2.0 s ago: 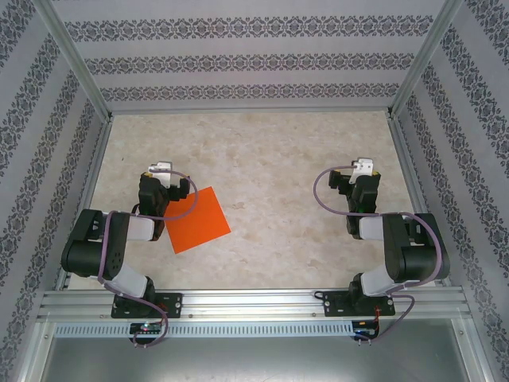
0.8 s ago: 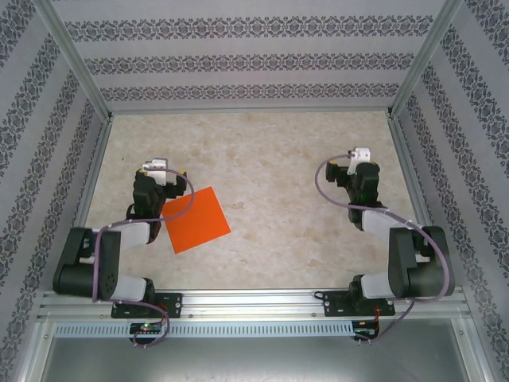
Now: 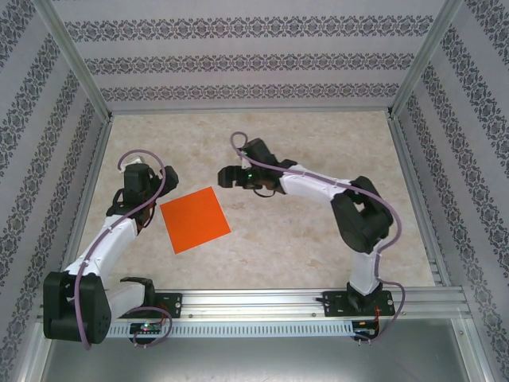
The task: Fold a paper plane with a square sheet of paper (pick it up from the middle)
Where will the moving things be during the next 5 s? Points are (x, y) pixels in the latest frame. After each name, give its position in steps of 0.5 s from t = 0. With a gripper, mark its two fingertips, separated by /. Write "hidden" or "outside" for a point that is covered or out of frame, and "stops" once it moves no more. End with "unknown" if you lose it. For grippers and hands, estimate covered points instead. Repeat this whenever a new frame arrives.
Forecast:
orange paper sheet: (195, 220) (195, 220) (208, 218) (239, 214) (252, 213) (254, 213) (258, 213) stops
robot's left gripper: (145, 187)/(169, 173) (133, 197)/(157, 181) (147, 196)/(171, 183) (168, 200)/(190, 189) (187, 192)/(209, 184) (193, 194)/(215, 186) (202, 195)/(224, 188) (195, 192)/(218, 184) stops
robot's right gripper: (221, 180)/(240, 182) (183, 202)/(201, 202) (195, 204)/(212, 206) (233, 201)/(250, 205) (249, 200)/(268, 204) (247, 207)/(265, 211) (254, 207)/(273, 211) (244, 199)/(269, 197) (245, 207)/(269, 204) (242, 213)/(267, 210) (244, 212)/(267, 210)

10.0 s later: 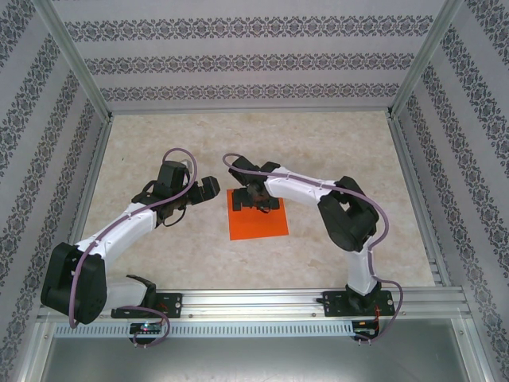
orange paper sheet: (257, 213) (257, 213) (258, 211) (250, 196) (257, 202) (262, 202) (268, 209) stops
robot's left gripper: (192, 195)/(215, 187) (192, 195)/(215, 187) (192, 195)/(215, 187) (192, 195)/(215, 187) (194, 195)/(217, 186) (209, 193)/(232, 187) (223, 193)/(243, 188) (223, 191)/(244, 187) (224, 191)/(244, 187) (224, 190)/(245, 186) (228, 192)/(244, 189)
robot's right gripper: (240, 207)/(267, 206) (244, 213)/(269, 211) (248, 212)/(265, 211) (244, 196)/(256, 197) (256, 198)/(266, 205) (265, 199)/(279, 208) (273, 208)/(289, 216) stops

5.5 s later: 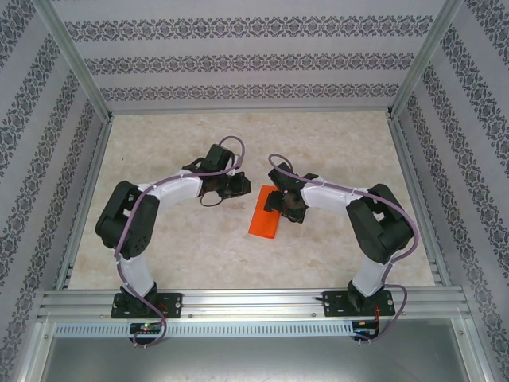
robot's left gripper: (248, 191)/(250, 191) (256, 195)/(257, 194) (257, 198)/(259, 197) (253, 195)/(255, 195) (254, 196)/(256, 196) (261, 201)/(261, 201) (261, 204)/(261, 204) stops
robot's right gripper: (271, 210)/(291, 218) (271, 210)/(291, 218) (271, 210)/(291, 218) (271, 209)/(291, 217) (271, 210)/(291, 218) (271, 210)/(291, 218) (270, 210)/(291, 218) (270, 210)/(291, 218) (272, 207)/(292, 216) (270, 199)/(271, 200) (272, 212)/(275, 214)

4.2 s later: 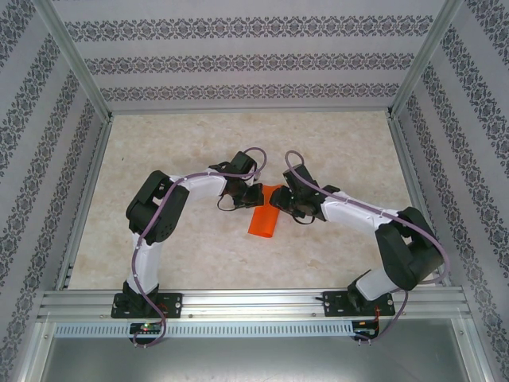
robot's right gripper: (273, 201)/(283, 206) (269, 207)/(271, 208) (272, 213)/(275, 215) (271, 209)/(274, 211) (268, 215)/(271, 218) (266, 215)/(270, 217) (267, 222)/(271, 225) (264, 229)/(267, 231) (264, 229)/(268, 231) (266, 234)/(270, 236) (265, 235)/(269, 237)

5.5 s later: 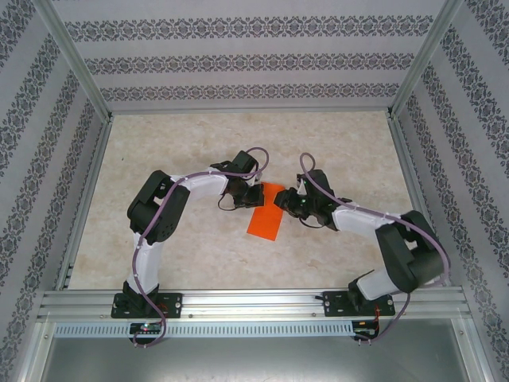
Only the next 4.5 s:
robot's right gripper: (274, 202)/(278, 205) (274, 206)/(278, 209) (273, 192)/(277, 194) (276, 199)/(280, 201) (279, 193)/(283, 196) (279, 183)/(283, 186) (281, 188)/(285, 191) (281, 186)/(285, 190) (286, 176)/(294, 181) (277, 205)/(287, 210)

